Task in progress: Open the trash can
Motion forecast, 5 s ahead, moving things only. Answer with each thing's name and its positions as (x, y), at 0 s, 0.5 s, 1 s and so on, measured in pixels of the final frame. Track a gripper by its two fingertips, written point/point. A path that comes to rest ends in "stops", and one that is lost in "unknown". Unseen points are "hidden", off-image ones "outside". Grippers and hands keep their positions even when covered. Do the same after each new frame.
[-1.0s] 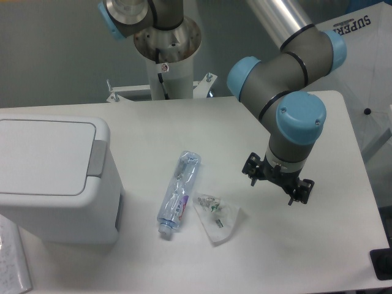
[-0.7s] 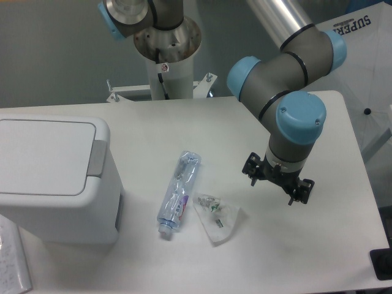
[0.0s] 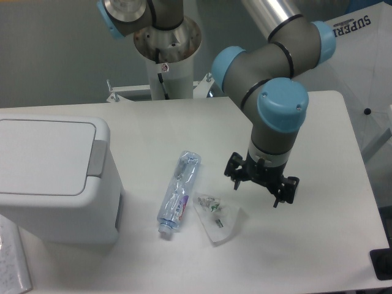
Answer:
gripper: (277, 201)/(240, 185) (239, 216)/(199, 205) (202, 195)/(158, 188) (162, 179)/(115, 171) (151, 175)/(105, 166) (150, 174)/(106, 165) (151, 173)/(107, 165) (158, 175)/(111, 165) (219, 188)/(171, 179) (289, 194)/(247, 186) (308, 195)/(270, 180)

